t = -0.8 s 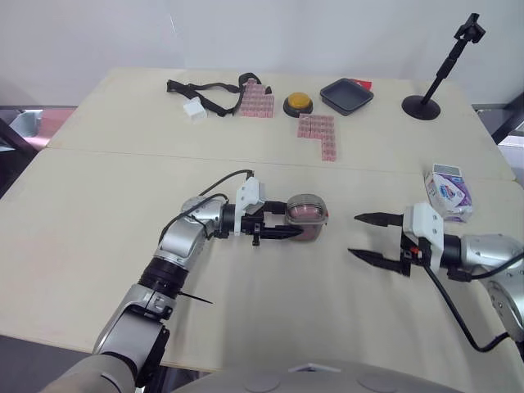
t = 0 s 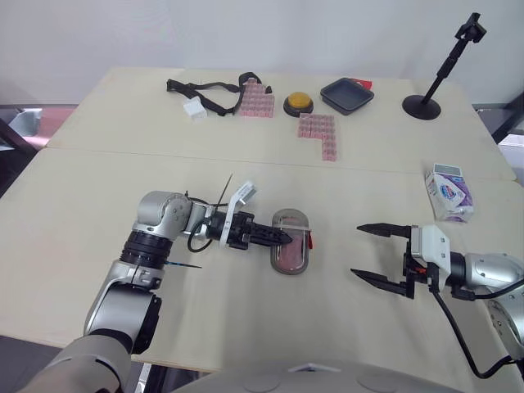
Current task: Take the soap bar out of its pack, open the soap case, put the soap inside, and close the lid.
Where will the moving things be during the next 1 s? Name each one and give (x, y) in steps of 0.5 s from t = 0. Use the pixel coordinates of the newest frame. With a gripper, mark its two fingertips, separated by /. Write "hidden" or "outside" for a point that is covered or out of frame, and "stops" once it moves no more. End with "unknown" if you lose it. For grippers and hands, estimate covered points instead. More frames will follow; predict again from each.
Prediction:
left gripper: (292, 240)/(287, 242) (280, 240)/(271, 232) (256, 237)/(246, 216)
right gripper: (356, 228)/(350, 269) (360, 225)/(352, 265) (365, 219)/(354, 255)

